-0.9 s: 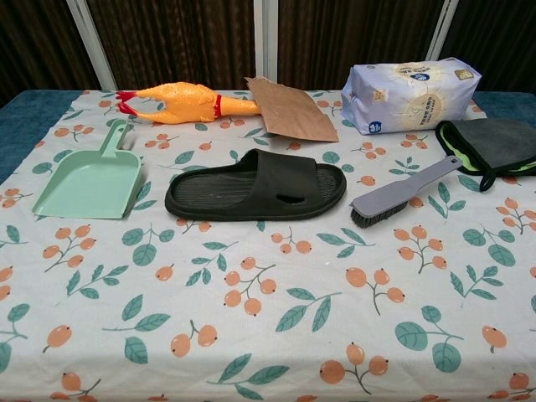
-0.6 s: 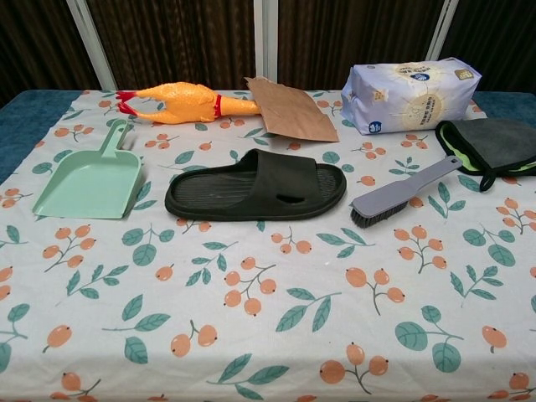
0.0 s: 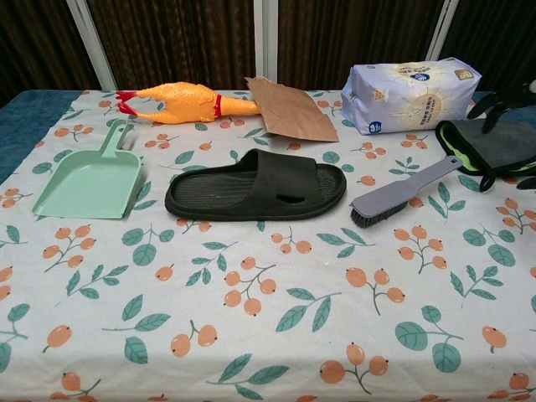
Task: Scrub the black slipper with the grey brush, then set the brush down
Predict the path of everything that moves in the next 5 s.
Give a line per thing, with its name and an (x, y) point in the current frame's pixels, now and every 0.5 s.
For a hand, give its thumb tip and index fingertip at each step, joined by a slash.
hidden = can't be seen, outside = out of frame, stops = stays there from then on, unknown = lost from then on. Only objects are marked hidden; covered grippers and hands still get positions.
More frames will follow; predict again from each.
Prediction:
grey brush: (399, 193) (399, 193) (399, 193) (395, 195) (389, 183) (392, 144) (389, 100) (368, 97) (344, 126) (322, 151) (326, 155)
left robot hand: outside outside outside outside outside outside (106, 181)/(152, 99) (164, 198)/(204, 126) (204, 216)/(242, 151) (212, 218)/(244, 160) (214, 218)/(244, 163)
right robot hand: (518, 187)/(469, 116) (444, 197)/(411, 161) (439, 206)/(415, 170) (422, 204)/(408, 174) (411, 193)/(405, 173) (414, 157)/(411, 138) (413, 114)/(412, 92) (393, 108)/(389, 85) (369, 134)/(365, 111) (351, 160)/(340, 137) (354, 163)/(343, 141)

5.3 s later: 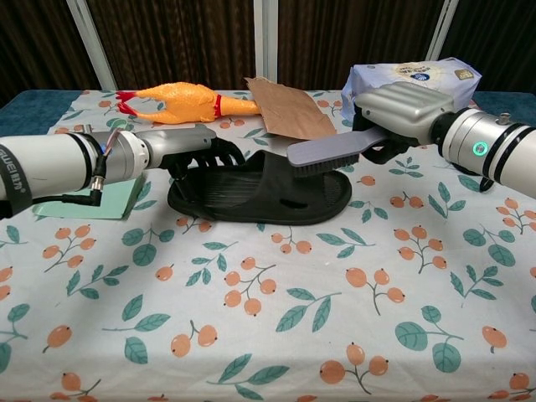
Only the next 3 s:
grey brush: (339, 150) (318, 168) (345, 154) (312, 155) (376, 150) (405, 159) (402, 186)
left robot hand: (212, 218)/(244, 163) (207, 216)/(240, 162) (206, 215)/(240, 163) (206, 216)/(240, 163) (203, 207)/(237, 151) (172, 168)/(207, 92) (64, 122)/(92, 33)
right robot hand: (364, 155)/(356, 134) (348, 172)/(335, 150) (372, 156)/(362, 135) (340, 161)/(330, 139) (401, 154)/(393, 134) (432, 162)/(421, 138) (439, 181)/(405, 133)

